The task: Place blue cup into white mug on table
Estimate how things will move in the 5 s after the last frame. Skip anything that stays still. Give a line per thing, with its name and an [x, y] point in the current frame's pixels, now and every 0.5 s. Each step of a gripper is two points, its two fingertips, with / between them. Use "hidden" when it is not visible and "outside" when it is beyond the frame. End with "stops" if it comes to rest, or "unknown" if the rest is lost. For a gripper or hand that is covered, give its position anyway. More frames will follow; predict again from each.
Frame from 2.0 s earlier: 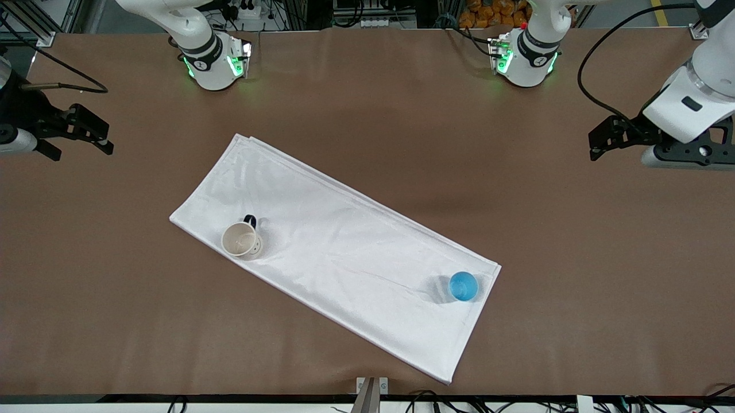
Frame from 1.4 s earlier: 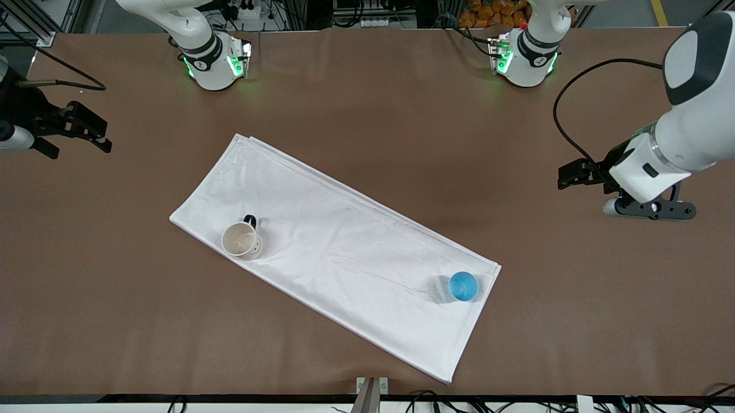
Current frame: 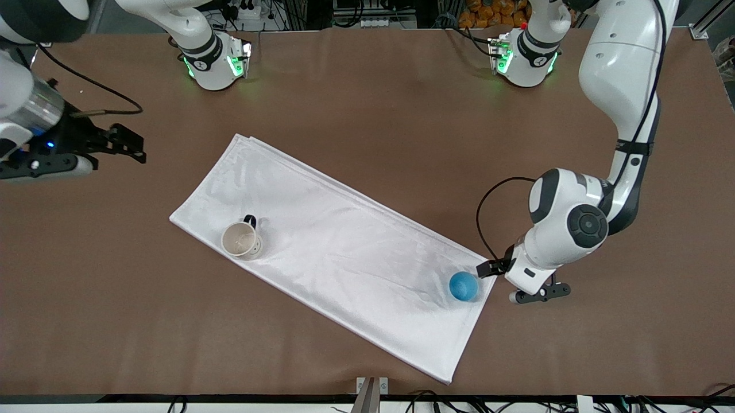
white mug: [241, 239] [241, 239] [241, 239] [241, 239] [241, 239] [258, 234] [280, 229] [301, 224] [365, 190] [400, 179] [409, 178]
blue cup: [463, 287] [463, 287] [463, 287] [479, 278] [505, 265] [516, 246] [521, 229] [526, 211] [526, 200] [511, 189] [486, 178]
robot's left gripper: [483, 274]/[514, 268] [466, 283]/[496, 276] [468, 283]/[478, 281] [479, 284]/[481, 284] [513, 266]/[514, 265] [539, 236]/[540, 236] [536, 223]/[537, 223] [538, 212]/[539, 212] [540, 200]/[542, 200] [523, 191]/[525, 191] [500, 179]/[501, 179]
robot's right gripper: [99, 165]/[143, 159] [168, 184]/[206, 181] [206, 196]/[239, 195] [222, 207]/[251, 206] [237, 214]/[260, 214] [244, 220]/[253, 219] [246, 223]/[253, 223] [305, 199]/[311, 199] [372, 165]/[379, 165] [400, 159]/[406, 159] [404, 160]/[415, 160]

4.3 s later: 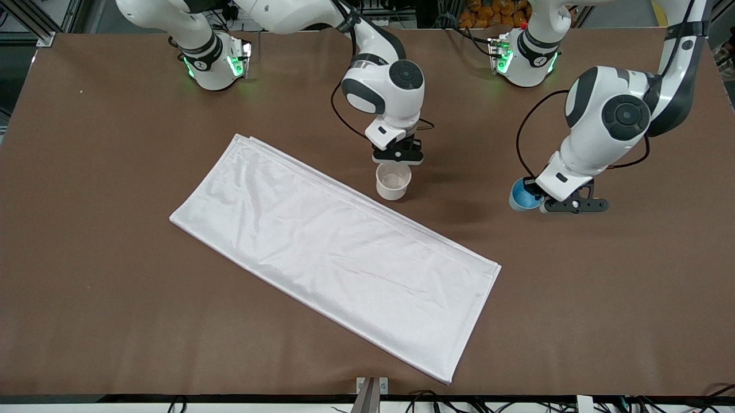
white mug: [393, 180] [410, 178] stops
blue cup: [525, 195] [489, 180] [480, 176] [457, 169] [427, 161] [405, 162] [405, 174] stops
robot's left gripper: [537, 196]/[539, 196] [501, 181]/[502, 181] [499, 178]/[500, 178] [470, 165]/[471, 165] [440, 162]/[441, 162] [418, 159]/[420, 159] [416, 169]/[417, 169] [416, 189]/[437, 187] [491, 218]/[529, 214] [519, 199]/[558, 201] [546, 170]/[586, 173]
robot's right gripper: [391, 160]/[397, 160] [406, 159]/[412, 159] [403, 159]/[428, 158] [367, 117]/[405, 118] [247, 97]/[294, 91] [139, 133]/[187, 129] [79, 152]/[127, 148] [78, 169]/[124, 165] [70, 176]/[118, 173] [76, 178]/[122, 175] [76, 179]/[122, 176]

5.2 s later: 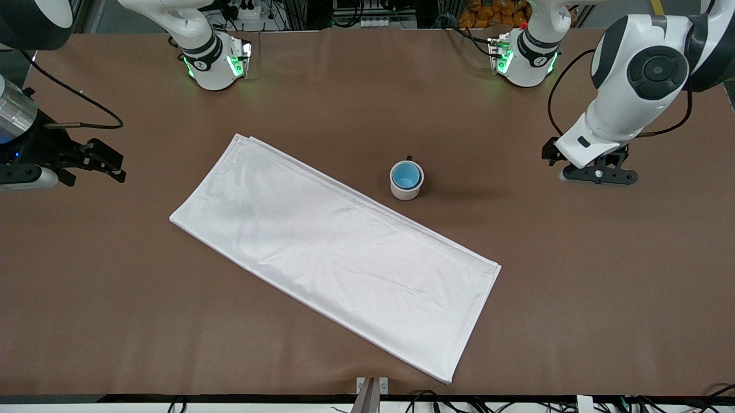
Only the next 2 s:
robot's left gripper: [552, 163]/[593, 166] [585, 174]/[633, 175] [588, 163]/[637, 170] [606, 153]/[654, 160] [608, 155]/[658, 162]
robot's right gripper: [75, 181]/[122, 178] [76, 182]/[122, 178] [79, 182]/[125, 178] [80, 173]/[127, 168] [64, 157]/[114, 150]

